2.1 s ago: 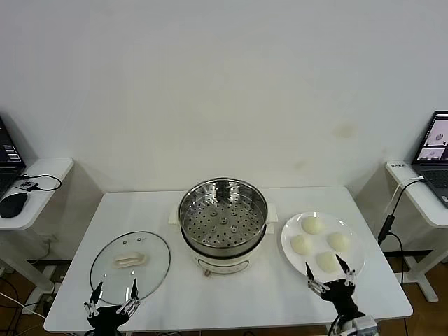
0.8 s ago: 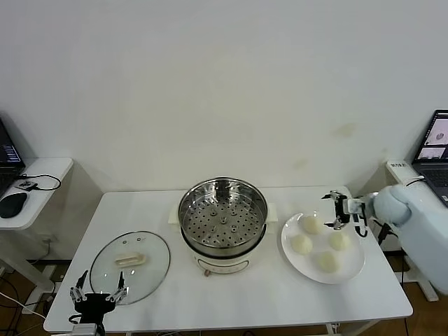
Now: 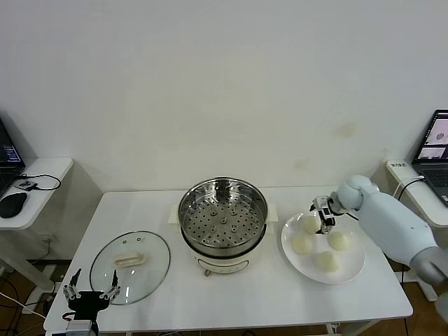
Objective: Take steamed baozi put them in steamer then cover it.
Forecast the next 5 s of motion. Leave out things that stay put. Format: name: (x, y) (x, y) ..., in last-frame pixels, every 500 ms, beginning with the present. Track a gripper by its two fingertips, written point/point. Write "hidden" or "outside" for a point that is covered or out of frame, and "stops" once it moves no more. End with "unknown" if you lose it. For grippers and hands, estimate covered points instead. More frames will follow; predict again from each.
white baozi: (312, 225) (312, 225) (314, 222) (302, 191) (266, 176) (230, 185) (219, 196) (216, 201) stops
robot's left gripper: (78, 256)/(113, 258) (79, 256)/(113, 258) (79, 255)/(114, 257) (84, 252)/(118, 254) (79, 248)/(113, 250) (75, 247)/(110, 249) (72, 247)/(107, 249) (72, 246)/(107, 247) (71, 241)/(107, 243) (73, 241)/(108, 243) (67, 243)/(103, 245)
robot's right gripper: (307, 202)/(313, 224) (307, 206)/(312, 224) (309, 201)/(313, 217) (294, 163)/(299, 181) (239, 157)/(249, 175) (214, 176)/(229, 189) (207, 188)/(224, 198) (206, 183)/(227, 195) (241, 168)/(256, 190) (298, 188)/(310, 214) (308, 208)/(318, 233)

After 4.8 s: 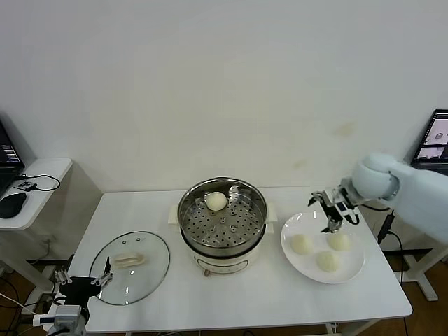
white baozi: (302, 244) (302, 244) (302, 244) (302, 243) (306, 227) (287, 198) (236, 202) (206, 211) (201, 218) stops
robot's right gripper: (309, 202)/(320, 227) (301, 216)/(311, 240) (296, 224)/(305, 248) (298, 225)/(304, 243) (307, 205)/(313, 224) (271, 172)/(276, 193) (218, 183)/(221, 203) (200, 200)/(201, 220) (200, 195)/(202, 220) (256, 187)/(264, 213) (315, 215)/(326, 243)

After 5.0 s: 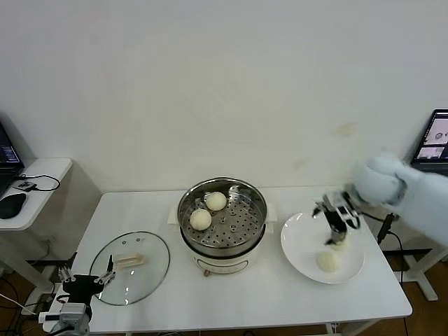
white baozi: (328, 261) (328, 261) (328, 261) (328, 260) (332, 250) (307, 194) (247, 196) (238, 210) (228, 224) (223, 232) (223, 232)
robot's left gripper: (74, 239)/(109, 242) (73, 241)/(108, 244) (70, 243)/(105, 247) (71, 242)/(106, 246) (72, 240)/(107, 243) (72, 238)/(107, 242) (65, 239)/(101, 242) (63, 240)/(99, 243) (63, 241)/(99, 243) (62, 237)/(98, 239) (66, 235)/(101, 238)
robot's right gripper: (315, 215)/(326, 243) (332, 235)/(342, 262) (328, 239)/(337, 265) (322, 241)/(329, 263) (325, 228)/(331, 249) (295, 173)/(300, 193) (236, 183)/(246, 203) (215, 209)/(231, 225) (211, 219)/(230, 233) (218, 192)/(238, 212) (289, 180)/(300, 206)

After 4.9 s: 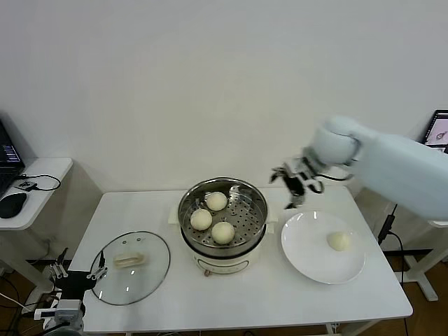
white baozi: (339, 241) (339, 241) (339, 241) (339, 241) (339, 241) (340, 235) (327, 209) (284, 192) (252, 203) (239, 210) (239, 213)
robot's right gripper: (273, 177)/(285, 203) (332, 201)/(339, 228) (349, 218)/(354, 243) (341, 219)/(345, 243) (338, 221)/(341, 239) (340, 222)/(342, 237) (327, 191)/(330, 207) (265, 167)/(268, 185) (238, 186)/(240, 203) (239, 196)/(241, 212) (238, 181)/(240, 206)

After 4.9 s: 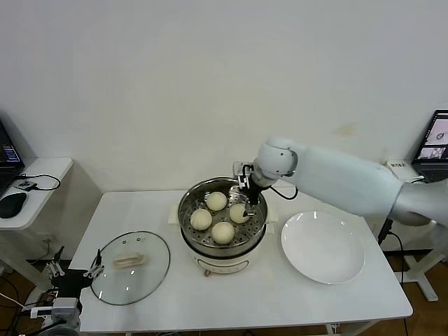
glass lid with cream handle: (130, 267) (130, 267) (130, 267) (130, 267) (130, 267) (130, 267) (130, 267) (130, 267) (129, 267) (114, 253) (97, 235)
robot's left gripper: (61, 233)/(97, 236) (65, 235)/(101, 238) (70, 235)/(104, 238) (73, 228)/(98, 242) (101, 234)/(113, 252) (114, 238)/(123, 257) (116, 232)/(123, 250) (118, 224)/(125, 242) (123, 229)/(126, 237) (117, 227)/(118, 228) (92, 201)/(93, 203)
robot's right gripper: (238, 185)/(240, 209) (241, 164)/(235, 190) (263, 154)/(241, 174) (331, 192)/(300, 199) (385, 224)/(349, 223) (399, 240)/(361, 237) (397, 245)/(359, 242) (394, 248)/(356, 245) (391, 248)/(354, 246) (387, 248)/(350, 246) (378, 247)/(343, 246)

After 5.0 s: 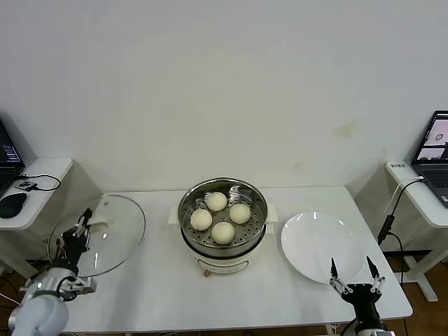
glass lid with cream handle: (97, 235) (137, 227) (177, 219) (218, 211) (219, 212) stops
robot's left gripper: (92, 201)/(93, 203) (127, 175)/(128, 177) (179, 167)/(180, 169) (212, 172)/(212, 174) (224, 173)/(224, 175) (221, 175)/(221, 177) (222, 172)/(223, 179) (210, 175)/(217, 194) (163, 197)/(189, 215) (115, 244)/(148, 247) (104, 273)/(138, 271)
robot's right gripper: (378, 247)/(343, 246) (366, 249)/(332, 250) (350, 253)/(318, 255) (340, 257)/(310, 261) (339, 258)/(308, 263) (336, 259)/(306, 264) (335, 260)/(305, 265) (334, 261)/(304, 266) (332, 260)/(302, 266) (328, 261)/(299, 267) (321, 264)/(292, 271)

